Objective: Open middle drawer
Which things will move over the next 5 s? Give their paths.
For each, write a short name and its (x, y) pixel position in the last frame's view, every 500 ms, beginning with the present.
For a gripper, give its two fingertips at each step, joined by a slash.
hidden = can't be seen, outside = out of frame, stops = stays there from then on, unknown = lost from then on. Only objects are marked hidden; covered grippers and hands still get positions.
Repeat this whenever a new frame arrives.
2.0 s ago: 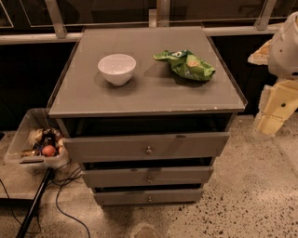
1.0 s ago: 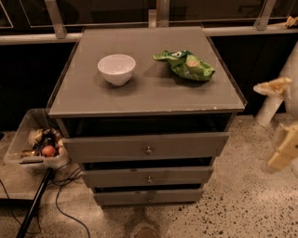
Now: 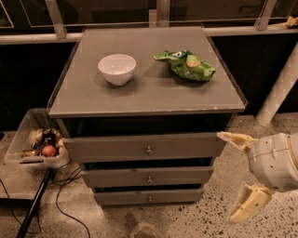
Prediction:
robot gripper: (217, 135)/(230, 220) (210, 141)/(217, 221) (202, 147)/(204, 223) (195, 152)/(196, 221) (187, 158)/(187, 219) (183, 161)/(179, 221) (179, 164)/(171, 224) (180, 164)/(169, 220) (182, 166)/(170, 218) stops

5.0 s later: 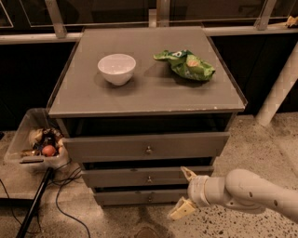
robot gripper: (182, 167)/(170, 218) (177, 168)/(166, 218) (177, 167)/(166, 216) (179, 167)/(168, 213) (182, 164)/(169, 207) (184, 159)/(169, 200) (188, 158)/(171, 194) (189, 157)/(178, 193) (189, 157)/(179, 194) (186, 158)/(176, 197) (180, 162)/(174, 205)

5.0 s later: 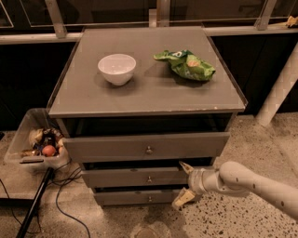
robot gripper: (180, 162)/(174, 205) (177, 159)/(169, 202) (175, 159)/(166, 197) (173, 162)/(167, 185) (172, 164)/(169, 177) (171, 165)/(168, 177) (170, 165)/(168, 177) (170, 166)/(168, 178) (170, 167)/(168, 179) (169, 168)/(168, 180) (169, 171)/(167, 183)

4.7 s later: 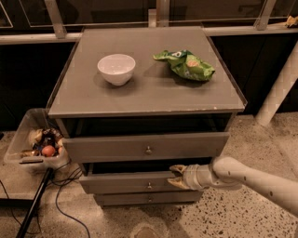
grey middle drawer: (147, 178) (147, 180) (147, 181) (147, 183) (147, 184) (147, 185) (147, 185) (147, 185) (147, 187) (147, 189) (146, 192)
robot gripper: (169, 168)/(168, 180) (168, 172)/(167, 184) (168, 174)/(166, 187) (169, 178)/(167, 190) (170, 181)/(168, 193) (170, 183)/(169, 195) (170, 183)/(169, 196) (172, 181)/(169, 197) (173, 182)/(169, 201) (173, 188)/(170, 205) (172, 195)/(170, 210)

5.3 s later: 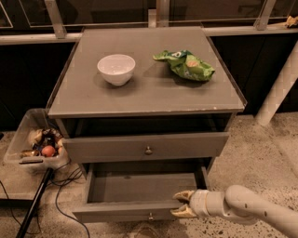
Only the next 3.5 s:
robot gripper: (173, 197)/(171, 212) (174, 202)/(172, 217) stops

